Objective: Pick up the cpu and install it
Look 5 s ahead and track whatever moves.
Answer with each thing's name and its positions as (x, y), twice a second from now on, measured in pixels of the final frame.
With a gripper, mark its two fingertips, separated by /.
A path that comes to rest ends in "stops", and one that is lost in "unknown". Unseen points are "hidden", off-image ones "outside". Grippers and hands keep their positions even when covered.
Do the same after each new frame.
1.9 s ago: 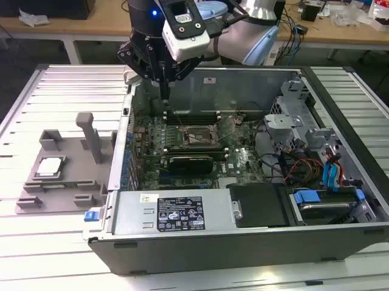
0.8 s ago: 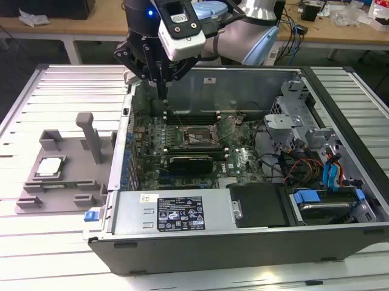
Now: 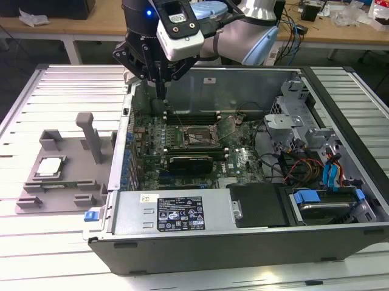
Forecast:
gripper: (163, 100)/(163, 100) (161, 100)/(161, 100) (160, 101)/(160, 101) (157, 101)/(156, 101) (154, 101)/(153, 101) (152, 101)/(152, 101) (147, 101)/(146, 101) (143, 101)/(142, 101) (134, 101)/(134, 101) (128, 101)/(127, 101) (123, 101)/(122, 101)

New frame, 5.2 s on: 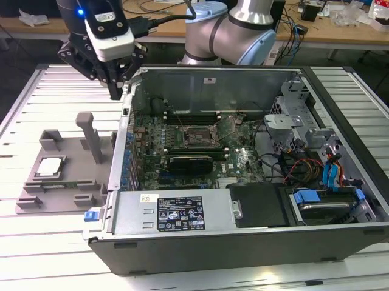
gripper: (119, 101)/(119, 101) (110, 102)/(110, 102) (101, 102)/(101, 102) (88, 102)/(87, 102) (76, 102)/(76, 102) (62, 102)/(62, 102) (49, 103)/(48, 103) (37, 103)/(37, 103) (36, 108)/(36, 108) (40, 114)/(39, 114) (42, 118)/(42, 118)

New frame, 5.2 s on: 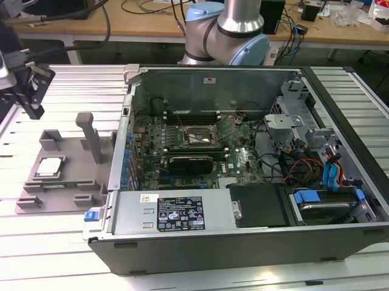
gripper: (43, 120)/(43, 120) (44, 122)/(44, 122) (44, 122)/(44, 122) (44, 122)/(44, 122) (43, 123)/(43, 123) (44, 127)/(44, 127) (45, 130)/(45, 130) (46, 132)/(46, 132) (47, 135)/(47, 135) (47, 138)/(47, 138) (47, 142)/(46, 142)

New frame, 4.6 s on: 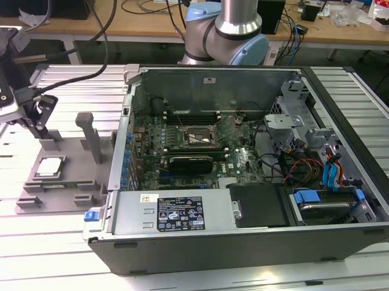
gripper: (47, 139)/(47, 139) (47, 142)/(46, 142) (47, 146)/(47, 146) (45, 151)/(45, 151) (46, 154)/(46, 154) (46, 155)/(46, 155) (46, 157)/(46, 157) (47, 158)/(47, 158) (47, 159)/(46, 159) (57, 158)/(36, 158) (58, 159)/(35, 159)

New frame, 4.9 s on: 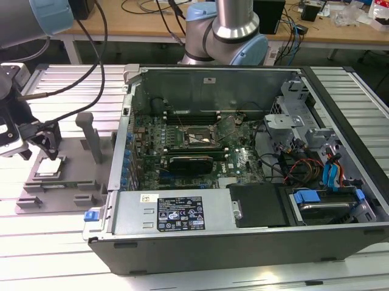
gripper: (58, 158)/(35, 158) (59, 161)/(36, 162) (60, 163)/(37, 164) (62, 164)/(39, 165) (63, 165)/(40, 166) (64, 165)/(42, 166) stops

